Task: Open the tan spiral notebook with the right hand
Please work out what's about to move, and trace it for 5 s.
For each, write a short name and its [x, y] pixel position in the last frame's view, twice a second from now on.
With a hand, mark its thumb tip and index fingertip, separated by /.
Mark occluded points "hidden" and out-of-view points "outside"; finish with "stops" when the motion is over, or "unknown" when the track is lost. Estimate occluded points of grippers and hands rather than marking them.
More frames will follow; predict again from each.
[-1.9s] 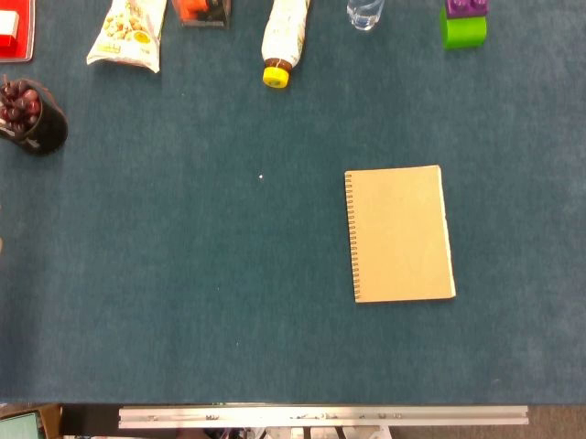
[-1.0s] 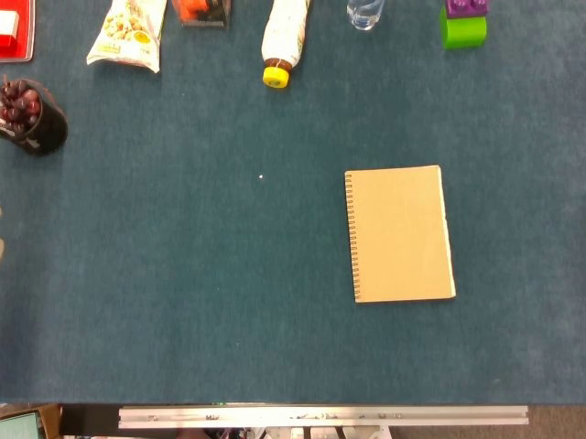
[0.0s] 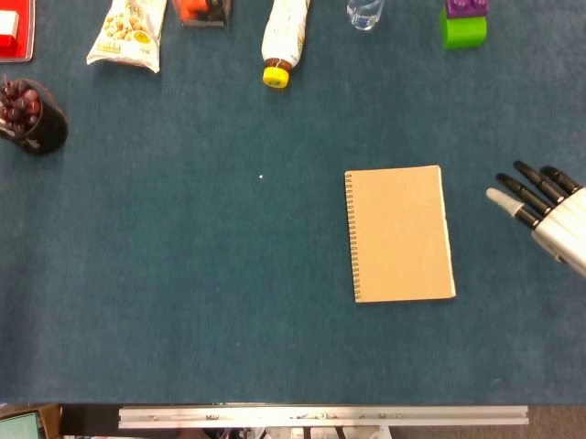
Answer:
tan spiral notebook: [400, 233] [400, 233] [400, 233] [400, 233] [400, 233] [400, 233] [400, 233] [400, 233] [402, 233] [414, 232] [418, 232]
right robot hand: [535, 234]/[490, 193] [506, 235]/[458, 205] [480, 232]/[429, 210] [460, 229]/[407, 215] [442, 230]/[390, 221] [420, 231]/[369, 227] [400, 233]/[348, 230] [392, 235]/[340, 233] [394, 237]/[343, 234] [414, 236]/[362, 232] [421, 239]/[369, 234]

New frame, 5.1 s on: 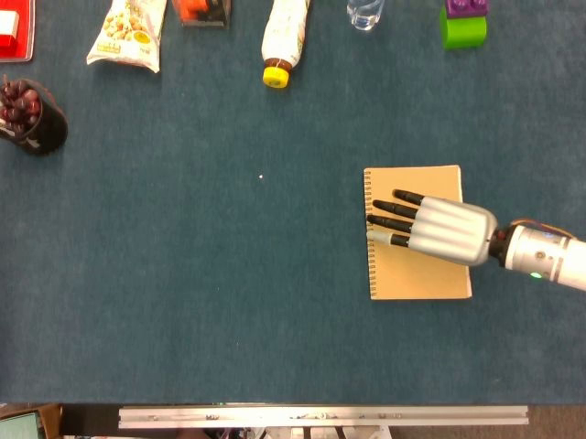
tan spiral notebook: [418, 232] [423, 232] [434, 230] [434, 230] [434, 230] [460, 232] [494, 237] stops
right robot hand: [422, 240]/[370, 235] [422, 241]/[371, 236] [463, 238]/[414, 230] [450, 235]/[400, 227] [434, 238]/[384, 230] [458, 241]/[408, 231] [491, 250]/[443, 238] [488, 239]/[431, 219] [546, 239]/[489, 210] [571, 257]/[514, 222] [576, 258]/[524, 231]

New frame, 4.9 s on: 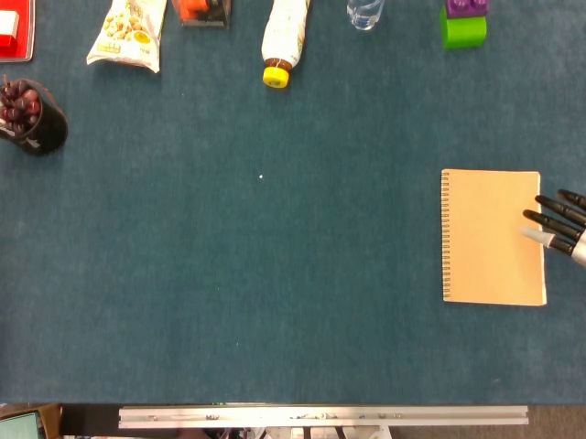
tan spiral notebook: [494, 237] [494, 237] [494, 237] [494, 237] [494, 237] [494, 237] [493, 237] [486, 235] [470, 230] [464, 227] [461, 226]
right robot hand: [577, 259]/[525, 231] [569, 256]/[520, 229] [558, 258]/[512, 233] [554, 254]/[507, 228] [544, 251]/[495, 226] [536, 250]/[485, 227] [531, 249]/[478, 225] [523, 247]/[470, 223] [512, 245]/[460, 223] [507, 242]/[457, 221] [502, 241]/[464, 226]

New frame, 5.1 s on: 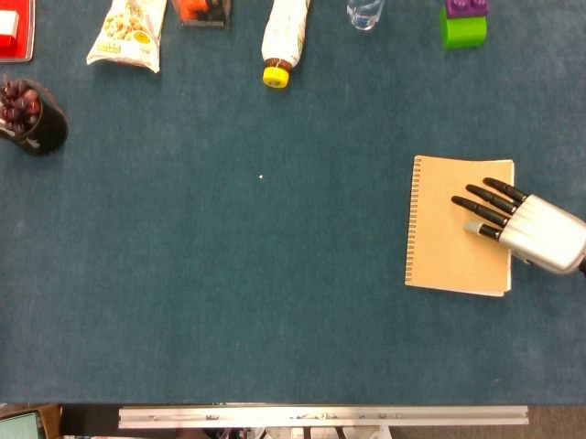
tan spiral notebook: [461, 226] [469, 228] [504, 235] [537, 252] [535, 252] [526, 252] [495, 250] [483, 250] stops
right robot hand: [502, 241]/[466, 228] [508, 242]/[479, 231] [543, 247]/[520, 236] [560, 262]/[541, 252] [537, 254]/[516, 245] [509, 248]/[460, 225] [477, 235]/[428, 207] [448, 225]/[400, 196] [443, 227]/[401, 199] [536, 228]/[494, 190] outside

